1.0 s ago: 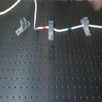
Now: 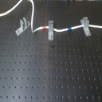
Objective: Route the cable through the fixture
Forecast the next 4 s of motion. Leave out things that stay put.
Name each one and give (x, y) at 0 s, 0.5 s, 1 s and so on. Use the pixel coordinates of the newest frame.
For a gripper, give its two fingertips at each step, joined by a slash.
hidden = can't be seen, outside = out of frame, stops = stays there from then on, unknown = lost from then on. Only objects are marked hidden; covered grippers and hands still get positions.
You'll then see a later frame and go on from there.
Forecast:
white cable with colored bands: (40, 28) (40, 28) (40, 28) (41, 28) (43, 28) (45, 28) (45, 28) (46, 28) (48, 28)
robot gripper: (28, 0)/(29, 0) (27, 10)/(29, 8) (25, 16)/(27, 15) (23, 17)/(25, 16) (20, 18)/(22, 16) (19, 17)/(21, 15) (19, 17)/(21, 16) (20, 19)/(22, 17) (20, 21)/(23, 20)

